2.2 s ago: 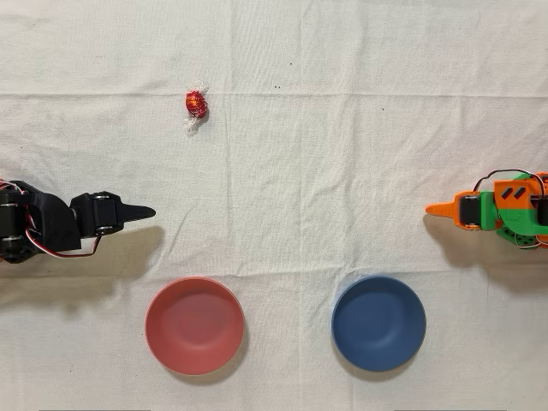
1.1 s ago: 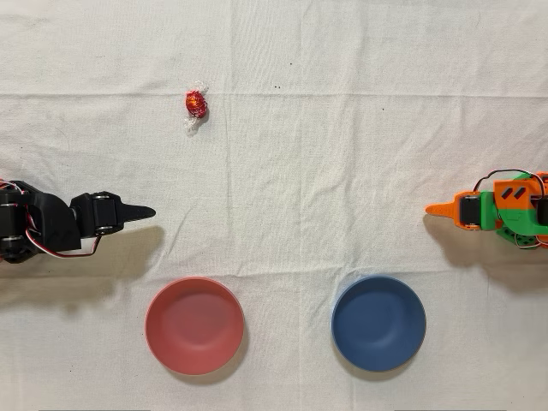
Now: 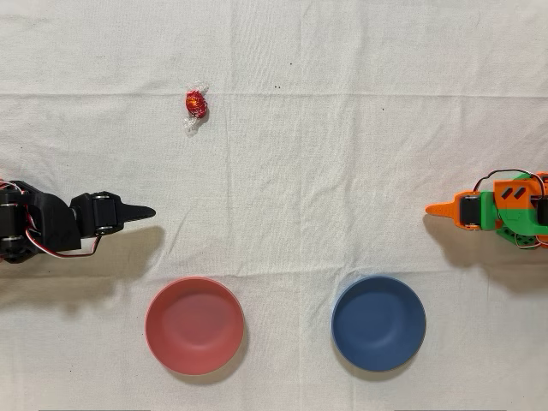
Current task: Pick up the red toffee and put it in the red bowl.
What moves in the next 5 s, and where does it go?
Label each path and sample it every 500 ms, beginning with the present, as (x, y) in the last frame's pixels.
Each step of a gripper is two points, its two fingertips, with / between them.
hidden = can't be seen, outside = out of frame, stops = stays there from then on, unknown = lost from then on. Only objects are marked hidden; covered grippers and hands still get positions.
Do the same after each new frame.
gripper: (152, 213)/(152, 213) (152, 213)/(152, 213) (149, 213)/(149, 213) (130, 214)/(130, 214) (143, 180)/(143, 180) (163, 142)/(163, 142) (172, 128)/(172, 128) (173, 105)/(173, 105) (183, 94)/(184, 93) (184, 93)/(209, 70) (182, 99)/(209, 73)

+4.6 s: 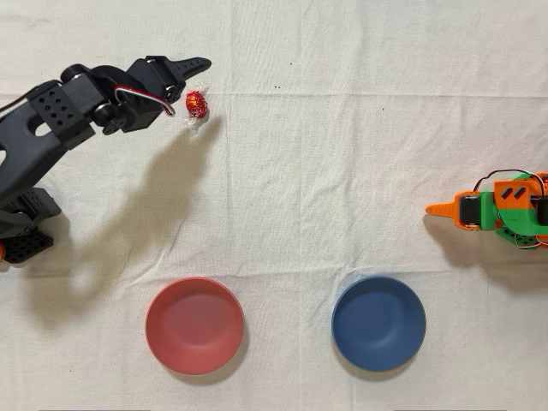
red wrapped toffee: (196, 105) (196, 105) (196, 105) (196, 105) (197, 105) (197, 106) (197, 106) (194, 118) (190, 138) (188, 164) (188, 193)
gripper: (181, 93)/(210, 66) (184, 99)/(211, 74) (186, 104)/(213, 80) (187, 107)/(213, 85) (190, 107)/(213, 86) (191, 107)/(209, 92) (194, 108)/(202, 101) (193, 115)/(201, 109) (190, 136)/(198, 130) (185, 156)/(193, 150) (189, 185)/(198, 181)

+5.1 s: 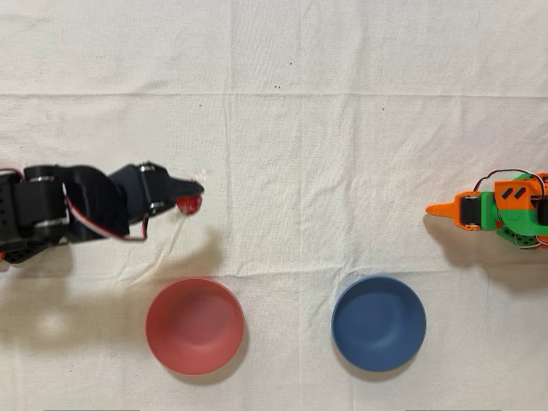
red wrapped toffee: (188, 199) (189, 264) (179, 316) (180, 333) (187, 341) (199, 341) (211, 336) stops
gripper: (192, 196)/(201, 192) (193, 263)/(201, 264) (186, 310)/(194, 313) (184, 329)/(192, 333) (195, 335)/(202, 339) (190, 345)/(214, 358) (185, 348)/(218, 367) (184, 341)/(213, 357) (179, 275)/(191, 278) (164, 238)/(164, 238) (159, 236)/(159, 236)

